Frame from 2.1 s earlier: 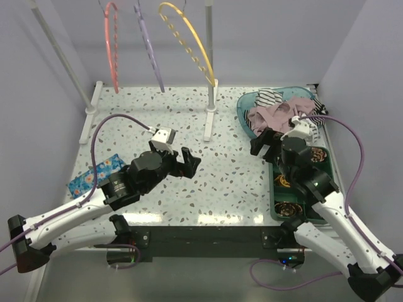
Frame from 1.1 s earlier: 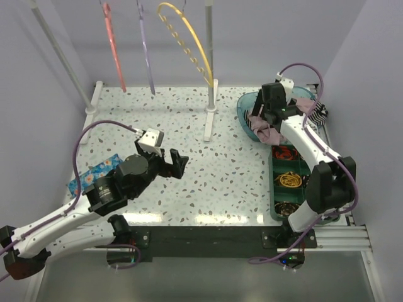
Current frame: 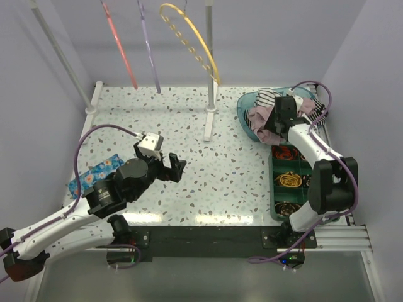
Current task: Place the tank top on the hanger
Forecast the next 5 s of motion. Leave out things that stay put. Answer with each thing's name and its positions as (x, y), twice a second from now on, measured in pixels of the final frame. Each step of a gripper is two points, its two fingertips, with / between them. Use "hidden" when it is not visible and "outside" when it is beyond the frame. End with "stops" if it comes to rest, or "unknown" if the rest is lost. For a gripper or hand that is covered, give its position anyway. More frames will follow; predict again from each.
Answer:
pink tank top: (277, 120) (277, 114) (270, 104) (254, 121) (221, 190) (217, 188) (217, 187) (217, 186) (209, 160) (192, 112) (187, 175)
robot's left gripper: (163, 154)/(185, 161) (165, 150)/(185, 156) (162, 143)/(183, 148) (153, 139)/(175, 142) (157, 150)/(179, 151) (155, 168)/(176, 166) (147, 177)/(162, 169) (160, 176)/(164, 174) (160, 141)/(160, 141) (140, 87)/(140, 87) (156, 166)/(167, 165)
robot's right gripper: (270, 126)/(280, 130) (275, 104)/(276, 104) (288, 39)/(289, 40) (288, 54)/(289, 54) (181, 175)/(184, 174) (197, 168)/(208, 165) (212, 158)/(226, 158) (212, 165)/(223, 163) (221, 135)/(221, 135) (248, 80)/(249, 80) (228, 179)/(236, 178)

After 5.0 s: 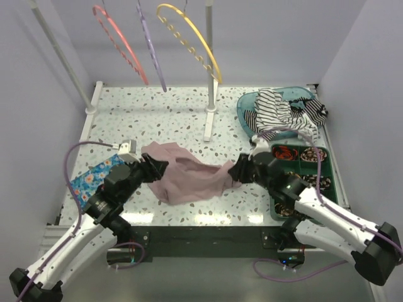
coral pink hanger: (120, 43) (118, 43) (117, 43) (122, 43) (121, 43) (118, 43) (114, 41) (111, 44) (108, 59) (118, 86) (139, 128)
robot's left gripper: (157, 162)/(167, 161) (149, 152)/(165, 148) (115, 95)/(137, 86) (108, 51)/(131, 42) (109, 48)/(129, 41) (110, 48)/(119, 45) (108, 44)/(110, 43) (99, 36)/(102, 35) (98, 58)/(101, 57) (102, 84)/(105, 83) (126, 127)/(128, 127)
robot's right gripper: (228, 171)/(234, 171) (233, 175)/(247, 176) (231, 173)/(246, 173) (229, 173)/(244, 172) (229, 175)/(244, 173) (229, 175)/(244, 173) (229, 175)/(244, 174) (228, 174)/(243, 172) (229, 171)/(244, 169) (230, 168)/(245, 167) (227, 168)/(242, 166)

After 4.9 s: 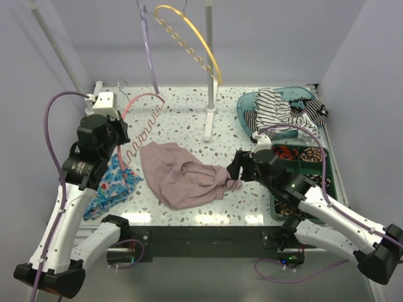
coral pink hanger: (136, 125) (159, 152) (167, 162) (169, 161) (166, 157) (165, 153) (173, 159) (180, 169) (182, 173) (186, 171) (185, 168)
robot's left gripper: (123, 124)/(126, 124) (145, 150)/(147, 151) (153, 159)/(155, 160) (153, 157)/(155, 158) (151, 154)/(153, 155) (147, 147)/(149, 148) (157, 155)/(158, 156) (164, 164)/(166, 165) (169, 165)/(170, 167) (172, 164)/(174, 166) (168, 162)/(170, 164)
robot's right gripper: (228, 168)/(242, 166) (225, 167)/(238, 166) (220, 168)/(231, 167) (223, 170)/(228, 170) (224, 157)/(224, 157) (236, 184)/(239, 184) (239, 184)/(251, 185) (243, 175)/(254, 178) (240, 176)/(248, 178) (246, 177)/(246, 177) (246, 165)/(247, 165)

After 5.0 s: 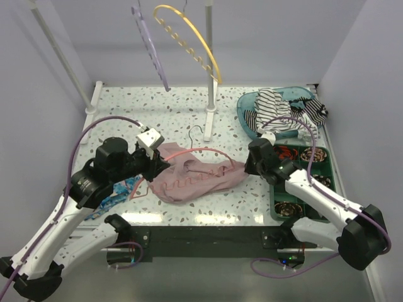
pink tank top: (191, 174) (192, 173) (195, 171) (195, 172) (196, 171) (197, 171) (199, 172) (200, 175) stops
coral pink hanger: (184, 168) (188, 165) (192, 164) (195, 157) (202, 159) (210, 154) (213, 153) (219, 156) (221, 158) (226, 162) (233, 165)
robot's left gripper: (168, 162)/(170, 163) (172, 157)/(173, 159) (174, 159)/(175, 161) (176, 149)/(177, 151) (187, 153)/(187, 155) (192, 149)/(193, 151) (196, 149)/(198, 151) (204, 153)/(205, 154) (205, 153)/(206, 155) (197, 146)/(204, 151) (189, 146)/(199, 147)
robot's right gripper: (247, 165)/(247, 165) (245, 159)/(245, 159) (243, 141)/(244, 141) (240, 145)/(241, 145) (242, 136)/(242, 136) (235, 136)/(235, 136) (235, 134)/(237, 133) (223, 135)/(233, 132) (220, 133)/(226, 132) (224, 139)/(225, 139) (226, 144)/(227, 143)

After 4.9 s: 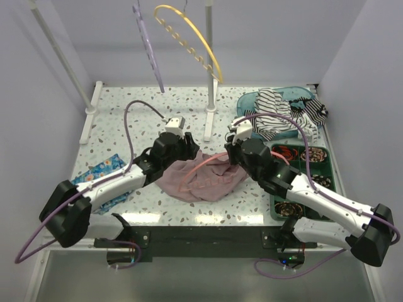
pink tank top: (201, 177) (201, 177) (202, 177) (203, 175) (205, 171) (205, 169) (207, 170) stops
coral pink hanger: (233, 165) (234, 165) (237, 163) (238, 159) (240, 149) (240, 146) (240, 141) (241, 139) (239, 134) (238, 132) (240, 139)
robot's left gripper: (188, 146)/(198, 147) (193, 155)/(203, 157) (199, 159)/(200, 159) (190, 162)/(190, 163) (188, 164)/(188, 164) (186, 166)/(187, 166) (189, 168)/(190, 168) (195, 171)/(195, 171) (190, 169)/(191, 169) (191, 173)/(192, 173) (184, 160)/(184, 160)
robot's right gripper: (226, 144)/(227, 144) (227, 143)/(227, 143) (232, 141)/(232, 141) (242, 136)/(243, 135) (245, 127)/(246, 127) (246, 123)/(247, 123) (249, 117)/(250, 117) (253, 118)/(254, 118) (256, 113)/(256, 114) (256, 110)/(256, 110) (257, 119)/(258, 119)

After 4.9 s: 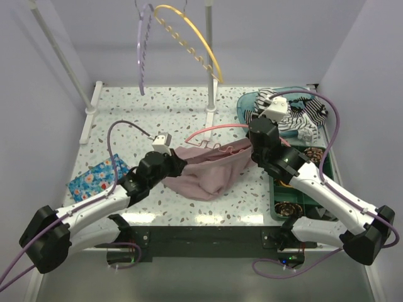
pink tank top: (211, 169) (207, 169) (205, 166) (202, 162) (195, 153) (193, 148) (198, 152) (202, 155) (208, 167) (211, 172) (211, 172)
coral pink hanger: (240, 139) (242, 140) (242, 140) (238, 137) (223, 124) (216, 116) (216, 119) (212, 121) (212, 136) (212, 142) (211, 143)
robot's left gripper: (185, 161)/(185, 161) (184, 151)/(184, 151) (183, 143)/(184, 143) (186, 131)/(187, 131) (189, 111)/(189, 111) (186, 101)/(186, 102) (161, 78)/(179, 85) (140, 77)/(158, 90) (155, 98)/(169, 112) (169, 135)/(179, 146) (173, 146)/(181, 155)
robot's right gripper: (257, 118)/(258, 118) (257, 119)/(258, 119) (259, 118)/(260, 119) (249, 118)/(250, 118) (232, 98)/(233, 98) (219, 90)/(220, 90) (224, 85)/(225, 85) (248, 45)/(249, 44) (207, 105)/(207, 105) (206, 113)/(207, 112) (203, 116)/(204, 116)

